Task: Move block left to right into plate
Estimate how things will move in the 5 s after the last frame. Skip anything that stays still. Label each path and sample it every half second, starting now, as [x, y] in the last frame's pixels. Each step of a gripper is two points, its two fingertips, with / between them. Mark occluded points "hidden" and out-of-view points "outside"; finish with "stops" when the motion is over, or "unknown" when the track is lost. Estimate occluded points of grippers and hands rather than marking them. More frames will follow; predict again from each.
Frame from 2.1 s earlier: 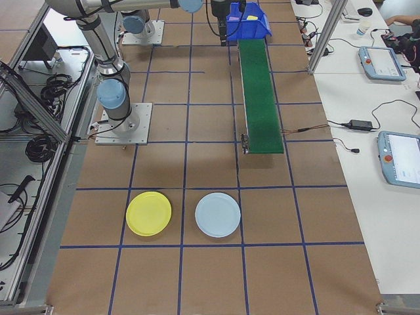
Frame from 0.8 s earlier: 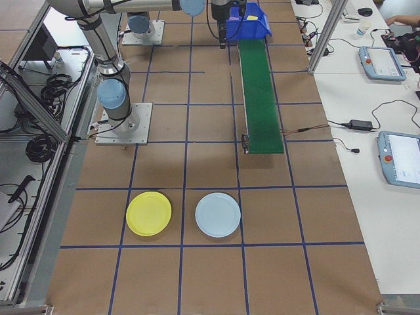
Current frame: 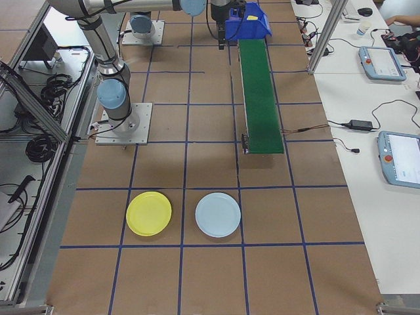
purple block: hidden hidden [247, 2] hidden hidden hidden [249, 47] [251, 50] [252, 54] [252, 58] [253, 62]
robot's left gripper: [236, 9]/[236, 16] [233, 19]/[233, 25] [233, 26]/[233, 28] [238, 15]/[238, 17] outside [249, 19]/[248, 21] [251, 43]/[245, 50] [253, 27]/[248, 36] outside/[250, 7] [252, 3]/[250, 12] [251, 14]/[249, 22]

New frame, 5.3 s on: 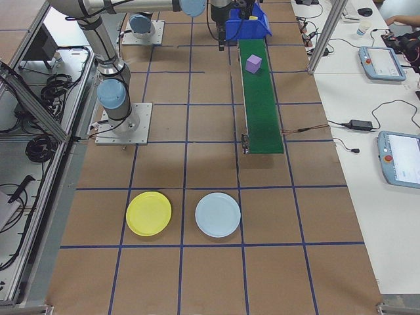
purple block: [253, 64] [254, 68] [254, 72] [255, 76] [255, 81] [256, 85] [257, 90] [258, 94] hidden hidden hidden
yellow block: [252, 20] [254, 13] [257, 6] [256, 11] [254, 27] [252, 39] [251, 50] hidden hidden [254, 61] [255, 64]
robot's left gripper: [252, 18]/[249, 25] [254, 22]/[252, 26] outside/[259, 3] [259, 10]/[256, 13] [256, 31]/[252, 37] [256, 33]/[252, 40] [243, 7]/[239, 15] outside outside outside outside
robot's right gripper: [220, 38]/[222, 50] [221, 38]/[222, 51] [220, 37]/[222, 50] [220, 37]/[222, 50] [220, 39]/[222, 51] [224, 43]/[226, 56] [233, 67]/[236, 82] [251, 95]/[255, 113] [263, 109]/[264, 127] [263, 111]/[261, 129] [263, 106]/[260, 124]

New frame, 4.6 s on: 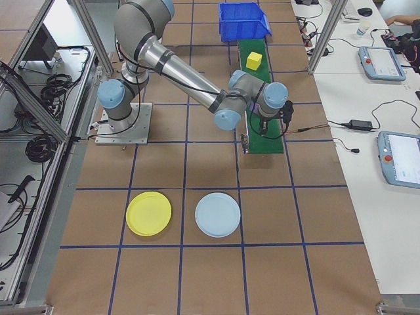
purple block: hidden hidden [260, 117] [261, 119] [262, 122] [263, 126] [251, 149] [235, 179] [218, 209] stops
yellow block: [254, 61] [255, 65] [256, 69] hidden hidden hidden hidden hidden [259, 97] [260, 102] [261, 107]
robot's right gripper: [262, 111]/[261, 129] [263, 106]/[261, 124] [264, 105]/[261, 123] [265, 107]/[263, 124] [264, 114]/[263, 121] [265, 121]/[265, 127] [259, 150]/[261, 159] [234, 188]/[235, 199] [219, 197]/[222, 219] [217, 191]/[220, 213] [240, 153]/[243, 173]

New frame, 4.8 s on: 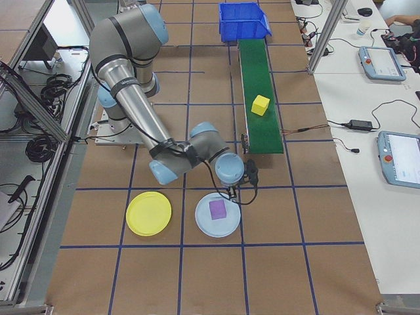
yellow block: [261, 105] [261, 111] [261, 116] [264, 121] [264, 128] [264, 135] [266, 137] [269, 138] [269, 140] [248, 157] [200, 190]
robot's right gripper: [230, 167]/[235, 188] [255, 126]/[259, 145] [269, 102]/[267, 120] [274, 104]/[270, 122] [278, 106]/[274, 123] [263, 129]/[259, 146] [265, 130]/[261, 147] [268, 132]/[266, 142] [269, 136]/[268, 141] [255, 156]/[255, 162] [192, 187]/[191, 194]

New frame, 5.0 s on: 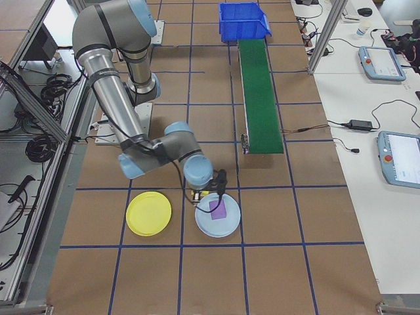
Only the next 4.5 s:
yellow block: [201, 190] [174, 199] [147, 207] [141, 209] stops
robot's right gripper: [195, 186]/[194, 193] [150, 201]/[146, 214] [146, 200]/[138, 221] [152, 198]/[147, 220] [188, 169]/[187, 192] [214, 119]/[212, 138] [222, 77]/[220, 93] [223, 46]/[220, 60] [227, 38]/[224, 52] [221, 38]/[220, 52]

